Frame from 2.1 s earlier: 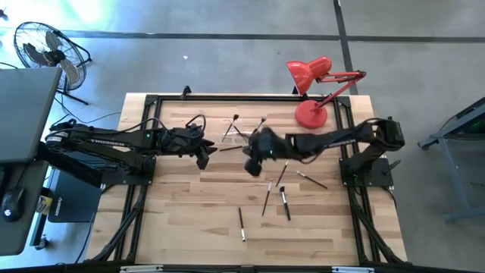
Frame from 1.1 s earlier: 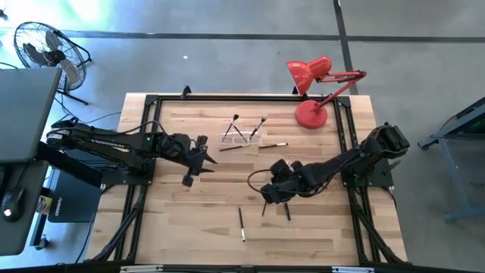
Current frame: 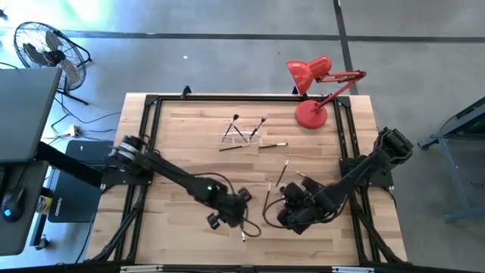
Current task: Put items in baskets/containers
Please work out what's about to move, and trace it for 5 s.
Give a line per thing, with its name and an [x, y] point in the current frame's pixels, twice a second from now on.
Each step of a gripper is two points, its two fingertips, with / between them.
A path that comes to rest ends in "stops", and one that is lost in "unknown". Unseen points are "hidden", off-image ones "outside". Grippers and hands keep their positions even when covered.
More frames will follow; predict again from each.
slim makeup brush with white tip: [242, 224] [242, 224] hidden hidden hidden [260, 215] stops
robot's left gripper: [243, 213]/[237, 217] [242, 213]/[236, 216] [237, 209]/[236, 210] [239, 208]/[239, 209] [243, 208]/[243, 209] [244, 208]/[244, 209] [247, 209]/[246, 214] [252, 207]/[251, 214] [253, 207]/[252, 213] [252, 209]/[252, 210] [247, 206]/[247, 207]
robot's right gripper: [286, 199]/[286, 199] [286, 200]/[286, 200] [283, 197]/[283, 197] [276, 215]/[277, 212] [269, 222]/[270, 213] [272, 220]/[272, 219] [270, 219]/[270, 219] [269, 217]/[269, 217] [266, 215]/[266, 214] [265, 216]/[266, 215] [266, 219]/[267, 213]

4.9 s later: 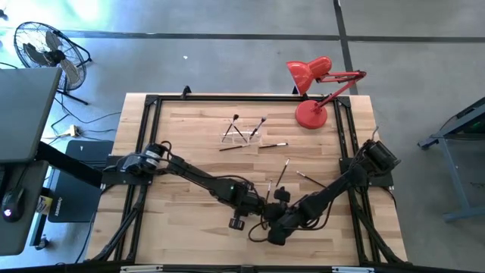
slim makeup brush with white tip: [262, 213] hidden hidden [241, 176] [246, 177] [247, 177] [244, 177] [237, 158] [225, 126] stops
robot's left gripper: [248, 207]/[248, 208] [240, 191]/[240, 192] [240, 173]/[240, 174] [247, 179]/[247, 180] [252, 180]/[252, 182] [252, 182]/[252, 184] [251, 184]/[251, 185] [242, 161]/[242, 162] [231, 115]/[231, 116] [226, 118]/[226, 119] [230, 126]/[230, 127]
robot's right gripper: [265, 219]/[265, 215] [274, 219]/[276, 213] [264, 193]/[266, 191] [249, 180]/[251, 174] [246, 173]/[250, 165] [245, 172]/[246, 171] [243, 173]/[243, 171] [251, 173]/[255, 163] [271, 161]/[277, 155] [273, 148]/[278, 144] [274, 136]/[279, 133]

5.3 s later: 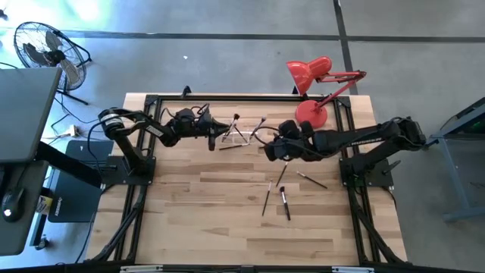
thin black makeup brush: [311, 180] [311, 180] [311, 180] [311, 180] [311, 180] [311, 180] [311, 180] [312, 180] [312, 181] [306, 182] [295, 177]
robot's left gripper: [230, 126]/[230, 129] [229, 120]/[230, 122] [230, 102]/[231, 105] [247, 131]/[247, 132] [250, 165]/[250, 165] [250, 172]/[250, 172] [250, 172]/[250, 172] [251, 169]/[251, 170] stops
robot's right gripper: [274, 134]/[279, 131] [276, 134]/[281, 130] [286, 142]/[291, 138] [300, 145]/[301, 144] [311, 167]/[312, 166] [312, 173]/[313, 173] [312, 175]/[312, 174] [314, 178]/[315, 175] [316, 184]/[318, 179] [312, 183]/[312, 183] [297, 179]/[297, 179]

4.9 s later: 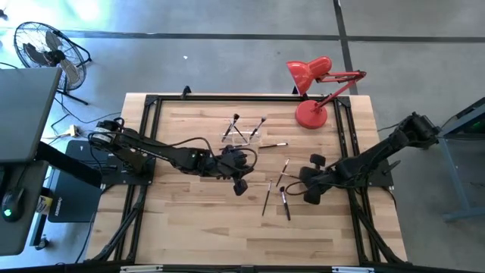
thin black makeup brush: [296, 177] [292, 177] [289, 177] [281, 169] [274, 162] [272, 160] [272, 160] [271, 158] [271, 157] [271, 157] hidden
robot's left gripper: [254, 169]/[254, 169] [259, 175]/[259, 175] [260, 173]/[262, 177] [262, 162]/[267, 169] [262, 155]/[269, 157] [262, 151]/[268, 152] [265, 148]/[271, 149] [269, 148]/[277, 149] stops
robot's right gripper: [300, 179]/[300, 179] [295, 179]/[295, 179] [291, 179]/[291, 179] [282, 172]/[282, 172] [277, 166]/[277, 166] [273, 162]/[273, 162] [273, 161]/[273, 161] stops

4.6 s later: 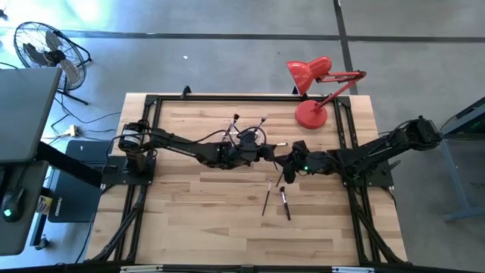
thin black makeup brush: [271, 157] hidden hidden hidden hidden hidden hidden [236, 130] [238, 132] stops
robot's left gripper: [271, 145]/[276, 145] [272, 146]/[275, 146] [274, 147]/[274, 147] [274, 147]/[275, 148] [254, 133]/[254, 134] [238, 117]/[238, 117] [242, 120]/[242, 120] [241, 123]/[241, 124] [240, 124]/[241, 125] [239, 120]/[242, 126] [234, 116]/[237, 122]
robot's right gripper: [273, 158]/[273, 158] [272, 158]/[272, 158] [273, 161]/[273, 160] [276, 171]/[277, 169] [277, 171]/[279, 168] [278, 155]/[281, 152] [279, 146]/[282, 144] [279, 146]/[282, 144] [280, 144]/[283, 143] [280, 145]/[283, 143] [278, 150]/[280, 148]

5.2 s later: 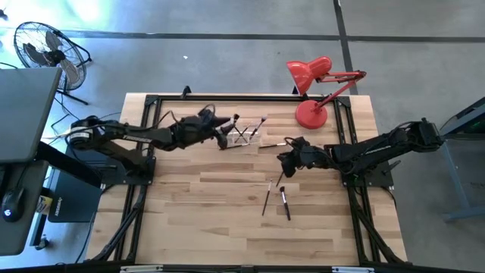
thick makeup brush with silver band: [285, 203] [285, 203] [285, 203] [285, 203] [285, 203] [285, 203] [285, 203] [285, 203] [285, 203] hidden [246, 170]
robot's left gripper: [231, 119]/[236, 125] [228, 140]/[233, 144] [223, 164]/[225, 165] [217, 176]/[217, 176] [219, 180]/[219, 180] [218, 181]/[218, 181] [218, 182]/[218, 182] [218, 183]/[218, 183] [217, 186]/[217, 186] [216, 187]/[216, 187] [211, 182]/[211, 182]
robot's right gripper: [277, 157]/[279, 155] [276, 165]/[278, 163] [276, 166]/[278, 164] [280, 170]/[280, 170] [285, 189]/[285, 189] [284, 199]/[286, 199] [284, 202]/[290, 200] [284, 201]/[288, 199] [284, 199]/[285, 198] [277, 185]/[278, 184] [240, 161]/[241, 161]

